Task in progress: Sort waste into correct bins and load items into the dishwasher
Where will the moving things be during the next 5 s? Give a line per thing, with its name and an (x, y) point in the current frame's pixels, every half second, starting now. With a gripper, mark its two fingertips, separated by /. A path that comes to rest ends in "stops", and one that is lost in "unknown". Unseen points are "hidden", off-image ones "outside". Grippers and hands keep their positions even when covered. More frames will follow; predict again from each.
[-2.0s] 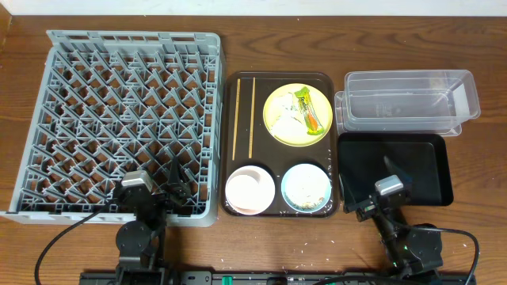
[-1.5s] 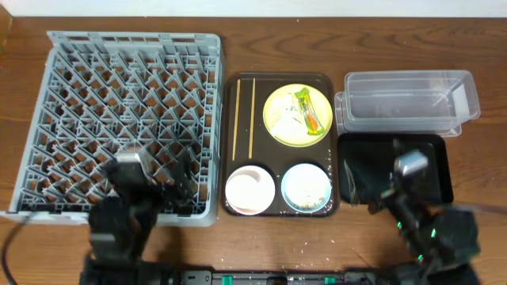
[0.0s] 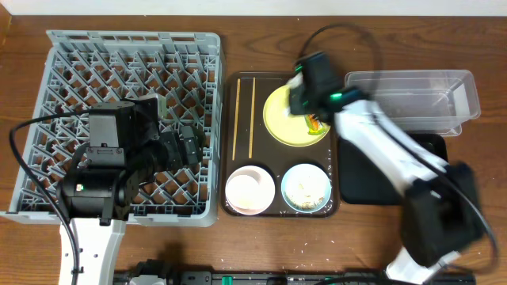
crumpled white napkin: (296, 84) (360, 97) hidden (371, 101) (368, 105) hidden (371, 101) (371, 101) hidden hidden (371, 101)
green and orange snack wrapper: (309, 111) (309, 111) (309, 111) (325, 111) (387, 104) (384, 109) (384, 109) (384, 109) hidden hidden hidden
white cup: (244, 189) (244, 189) (244, 189) (244, 189) (244, 189) (244, 189) (244, 189) (275, 145) (269, 140) (264, 139) (235, 132)
robot's left gripper: (165, 138)/(203, 135) (165, 138)/(203, 135) (165, 138)/(203, 135) (166, 138)/(204, 135) (166, 138)/(204, 135) (166, 138)/(204, 135) (166, 144)/(204, 140) (196, 117)/(226, 119) (237, 124)/(245, 142) (255, 141)/(259, 156) (192, 148)/(214, 142)
robot's right gripper: (304, 95)/(304, 95) (354, 84)/(376, 89) (300, 104)/(322, 101) (325, 98)/(325, 98) (390, 95)/(398, 101) (305, 126)/(324, 123) (252, 185)/(261, 180) (291, 135)/(291, 135) (275, 121)/(275, 121) (257, 128)/(257, 124) (293, 114)/(314, 104)

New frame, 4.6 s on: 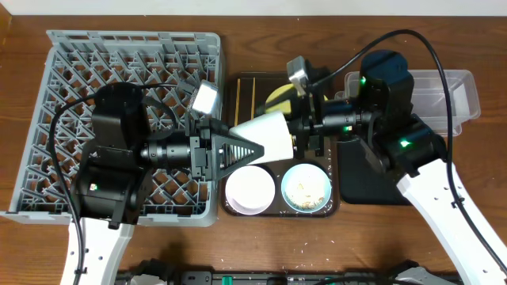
white cup: (263, 139) (235, 132) hidden (103, 194) (101, 193) hidden hidden hidden hidden hidden hidden
light blue bowl: (306, 188) (306, 188) (306, 188) (306, 188) (306, 188) (306, 188) (311, 181) (331, 163) (358, 146) (369, 145) (376, 143)
rice and food scraps: (306, 189) (306, 189) (306, 189) (306, 189) (306, 189) (306, 189) (311, 183) (333, 171) (362, 165) (372, 177) (375, 180)
robot's left gripper: (255, 139)/(259, 154) (160, 164)/(185, 152) (78, 198)/(95, 172) (93, 192)/(113, 160) (152, 169)/(187, 163) (164, 170)/(198, 167) stops
robot's right gripper: (255, 138)/(257, 112) (293, 120)/(317, 111) (283, 127)/(311, 115) (284, 138)/(311, 127) (264, 180)/(285, 169) (281, 176)/(295, 174) (282, 179)/(287, 180) (296, 161)/(296, 161) (351, 147)/(351, 147) (367, 148)/(367, 148) (371, 143)/(371, 143)

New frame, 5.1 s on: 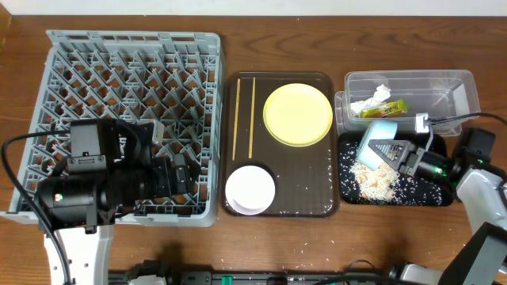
light blue bowl: (376, 143) (368, 147) (345, 155) (307, 179) stops
rice and food scraps: (375, 180) (375, 180) (375, 180) (380, 167) (375, 179) stops
wooden chopstick: (252, 117) (252, 117) (252, 117) (252, 117) (252, 117) (253, 118) (257, 123) (222, 102) (204, 123) hidden hidden
robot's left gripper: (164, 170)/(198, 168) (164, 170)/(198, 168) (163, 167)/(198, 165) (162, 159)/(197, 158) (227, 123)/(254, 131) (248, 129)/(264, 134) (257, 135)/(258, 135) (225, 109)/(226, 109) (206, 125)/(220, 126) (242, 126)/(257, 131) (249, 130)/(250, 131)
robot's right gripper: (371, 143)/(371, 143) (363, 145)/(363, 145) (324, 160)/(324, 160) (287, 184)/(304, 176) (316, 122)/(344, 123) (317, 130)/(345, 132) stops

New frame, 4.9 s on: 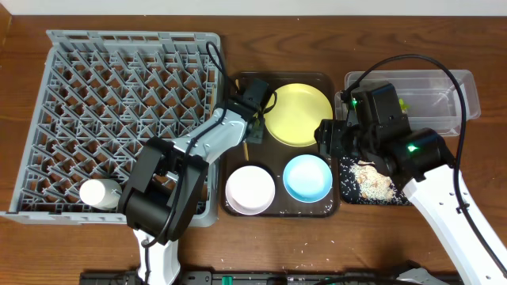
light blue bowl: (307, 178) (307, 178) (307, 178) (307, 178) (307, 178) (308, 178) (292, 166) (216, 119) (165, 114) (144, 112) (144, 112)
wooden chopstick: (242, 120) (241, 110) hidden hidden hidden (209, 130) stops
robot's left gripper: (243, 128)/(248, 130) (249, 141)/(251, 141) (199, 120)/(201, 121) (191, 124)/(225, 129) (269, 149)/(293, 158) (292, 167)/(297, 169) (291, 166)/(293, 167) (174, 111)/(175, 111) (128, 107)/(129, 107) (136, 108)/(137, 108) (132, 111)/(133, 111)
robot's right gripper: (318, 134)/(345, 135) (318, 134)/(345, 135) (318, 134)/(345, 135) (317, 134)/(345, 135) (330, 138)/(360, 144) (341, 137)/(373, 147) stops

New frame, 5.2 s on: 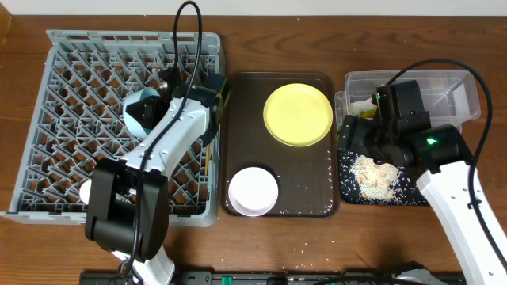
light blue bowl: (143, 112) (151, 114) (157, 115) (174, 131) (174, 131) hidden hidden hidden (174, 131) stops
pale pink bowl: (253, 192) (253, 192) (253, 192) (253, 192) (253, 192) (218, 164) (161, 117) (124, 95) (116, 110) (139, 113) (141, 128)
robot's left gripper: (130, 110)/(131, 110) (137, 113)/(138, 113) (153, 129)/(166, 130) (198, 139)/(219, 137) (238, 158)/(257, 165) (251, 190)/(253, 191) (203, 124)/(204, 124) (87, 109)/(88, 109) (103, 111)/(105, 111) (111, 122)/(126, 127) (151, 133)/(178, 136)

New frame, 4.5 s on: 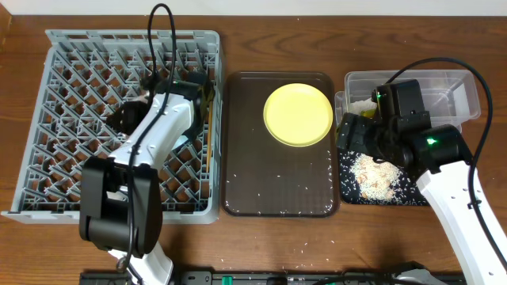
pale pink bowl: (139, 113) (141, 128) (142, 142) stops
yellow plate: (298, 115) (298, 115) (298, 115) (299, 126) (299, 141) (299, 141) (299, 141) (297, 141) (294, 141) stops
robot's left gripper: (111, 122)/(126, 127) (151, 133)/(178, 136) (259, 120)/(284, 124) (265, 128)/(273, 128) (250, 114)/(251, 114) (244, 117)/(262, 119) (258, 133)/(269, 133) (263, 136)/(264, 136) (208, 97)/(218, 97) (249, 129)/(263, 130) (258, 139)/(267, 140)
robot's right gripper: (339, 131)/(374, 142) (338, 129)/(374, 140) (338, 130)/(374, 141) (338, 130)/(374, 141) (338, 130)/(374, 142) (338, 131)/(374, 142) (338, 130)/(374, 142) (338, 130)/(374, 142) (338, 130)/(374, 142) (354, 130)/(362, 133) (344, 142)/(351, 144)

